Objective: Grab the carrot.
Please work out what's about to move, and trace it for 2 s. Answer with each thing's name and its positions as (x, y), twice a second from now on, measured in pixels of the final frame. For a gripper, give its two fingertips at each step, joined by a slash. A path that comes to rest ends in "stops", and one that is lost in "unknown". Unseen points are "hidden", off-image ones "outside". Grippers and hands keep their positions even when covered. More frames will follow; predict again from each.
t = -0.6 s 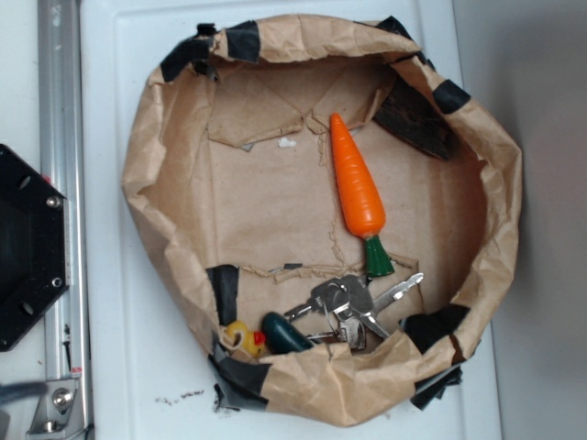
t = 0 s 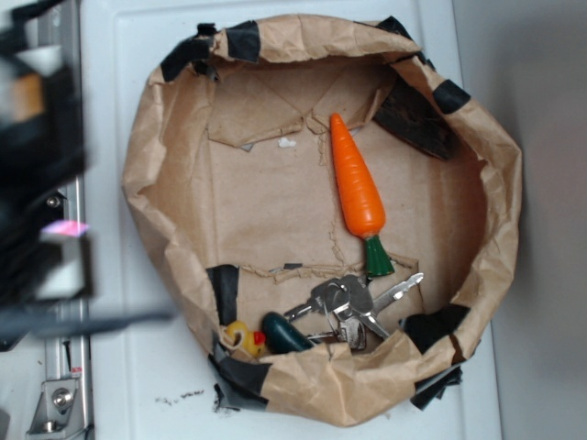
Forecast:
orange toy carrot: (360, 195) (360, 195) (358, 205) (354, 229) (349, 254)
black robot gripper: (50, 252)/(69, 183) (223, 218)/(264, 174) (329, 213)/(381, 182) (336, 249)/(378, 217) (343, 286)/(376, 251)

